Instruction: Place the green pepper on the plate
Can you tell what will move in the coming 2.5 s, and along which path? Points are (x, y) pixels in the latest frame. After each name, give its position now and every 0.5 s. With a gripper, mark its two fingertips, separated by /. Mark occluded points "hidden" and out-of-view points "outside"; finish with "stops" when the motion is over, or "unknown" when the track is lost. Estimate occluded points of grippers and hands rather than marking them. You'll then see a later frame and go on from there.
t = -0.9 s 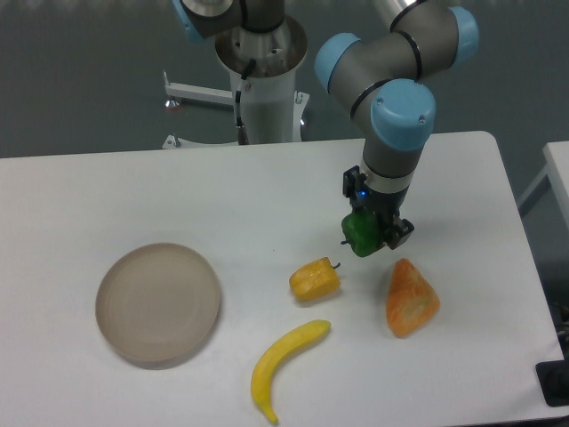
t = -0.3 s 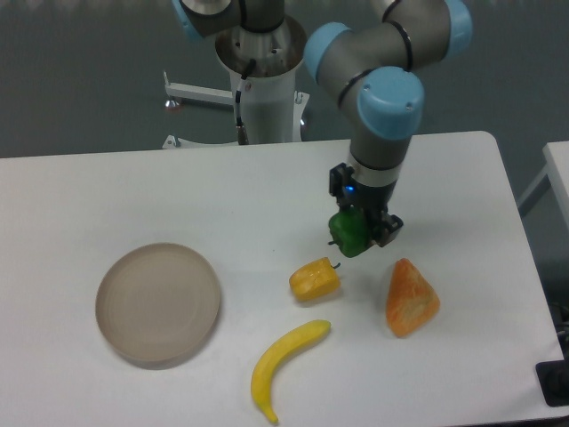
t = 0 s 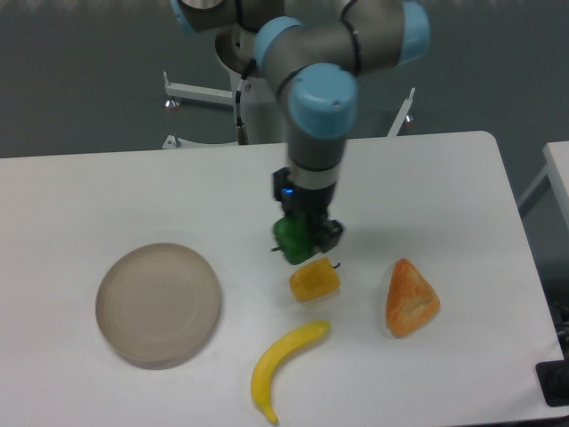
green bell pepper: (298, 238) (207, 264) (160, 286) (165, 292) (170, 297) (173, 302)
gripper: (305, 243)/(298, 235) (212, 269)/(206, 261) (169, 291)/(162, 280) (172, 306)/(145, 270) (249, 291)/(215, 260) (336, 259)/(302, 224)

